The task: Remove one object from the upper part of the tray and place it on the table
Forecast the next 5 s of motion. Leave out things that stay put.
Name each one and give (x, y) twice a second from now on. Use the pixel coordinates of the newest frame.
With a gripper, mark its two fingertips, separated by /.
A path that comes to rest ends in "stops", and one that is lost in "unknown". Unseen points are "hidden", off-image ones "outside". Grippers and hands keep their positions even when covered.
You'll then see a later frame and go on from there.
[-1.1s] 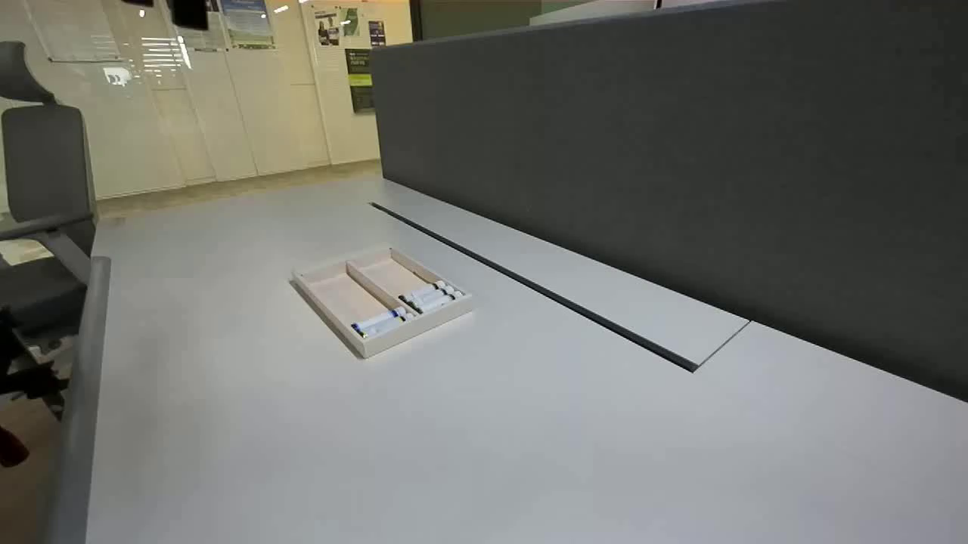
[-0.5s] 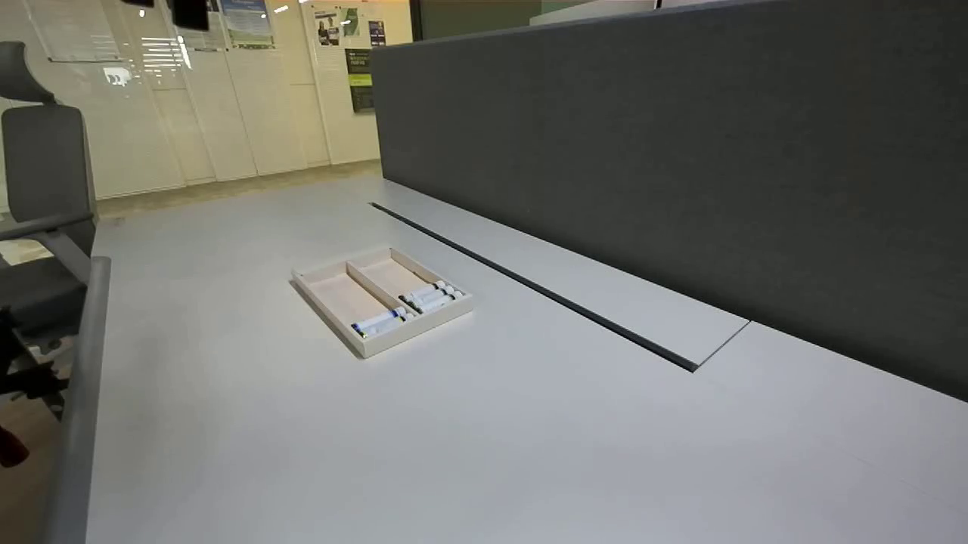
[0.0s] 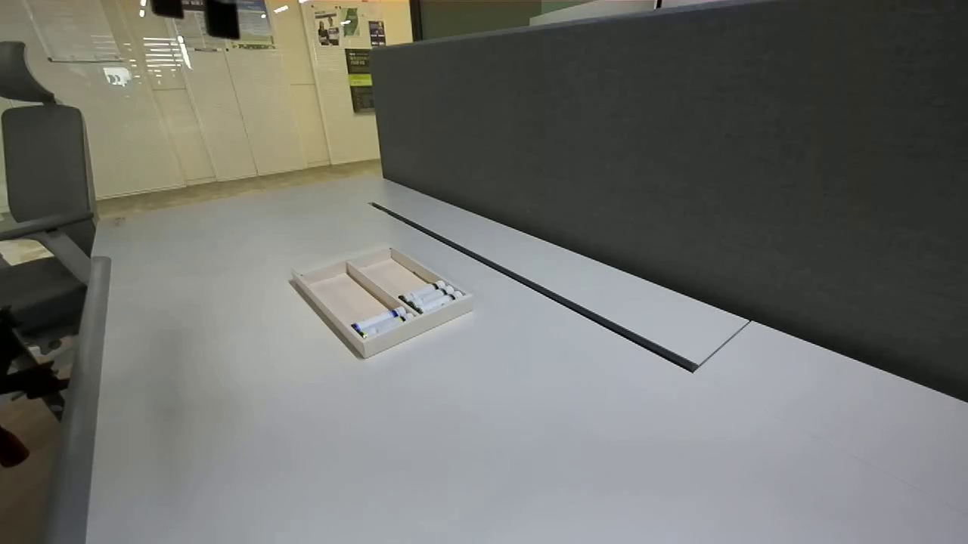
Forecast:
gripper: (225, 35)/(172, 17) (359, 81)/(311, 64) (418, 149)/(376, 133) (436, 215)/(398, 196) (430, 246)/(395, 226) (426, 247)/(390, 226) (442, 262)/(405, 244) (436, 275)/(402, 256) (428, 288)/(395, 268) (425, 291)/(392, 271) (422, 293)/(390, 272)

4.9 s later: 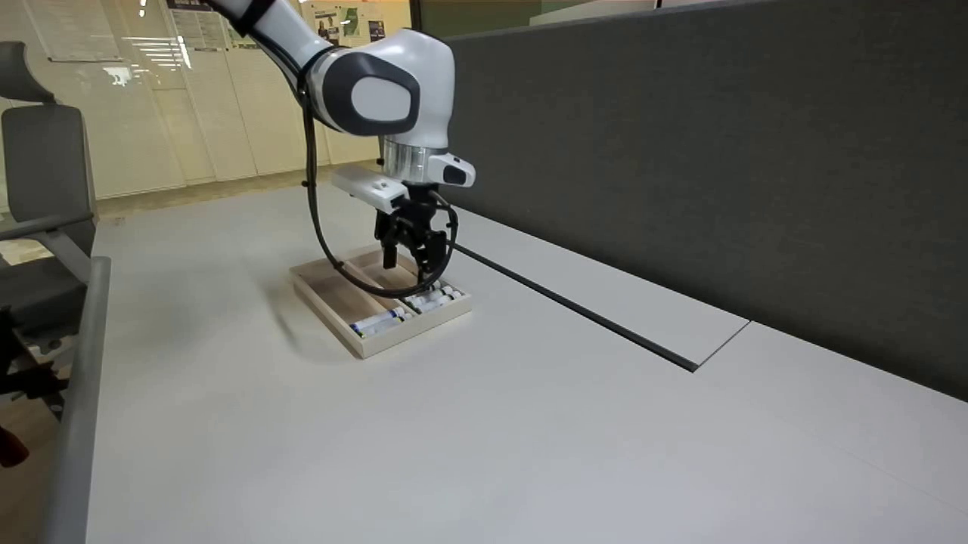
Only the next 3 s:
white marker with dark ends: (422, 292) (420, 293) (416, 290) (420, 272) (434, 224) (478, 278) (484, 331)
gripper: (423, 291)/(391, 270) (419, 305)/(389, 282) (418, 304)/(401, 292) (418, 281)/(408, 275) (438, 241)/(427, 235) (486, 291)/(472, 284) (491, 354)/(476, 346)

